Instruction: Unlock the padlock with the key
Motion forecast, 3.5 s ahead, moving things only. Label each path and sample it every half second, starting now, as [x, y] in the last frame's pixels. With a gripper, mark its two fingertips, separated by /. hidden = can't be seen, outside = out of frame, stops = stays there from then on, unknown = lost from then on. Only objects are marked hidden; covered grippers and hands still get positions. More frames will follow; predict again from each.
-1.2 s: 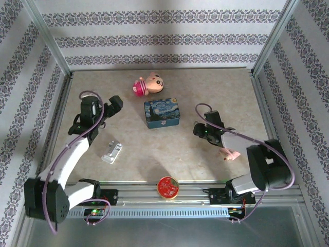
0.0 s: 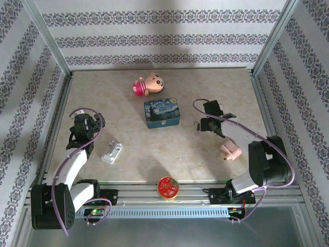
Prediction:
robot's left gripper: [80, 125]/[97, 116] [80, 124]/[97, 115] [81, 122]/[98, 114] [87, 119]/[105, 116] [97, 117]/[114, 117] [101, 115]/[118, 116] [98, 117]/[115, 118] [98, 115]/[115, 116]
robot's right gripper: [207, 125]/[223, 126] [198, 123]/[214, 120] [196, 123]/[212, 120] [217, 116]/[236, 118] [221, 115]/[240, 117] [214, 115]/[231, 116] [214, 112]/[231, 113] [214, 112]/[231, 113]

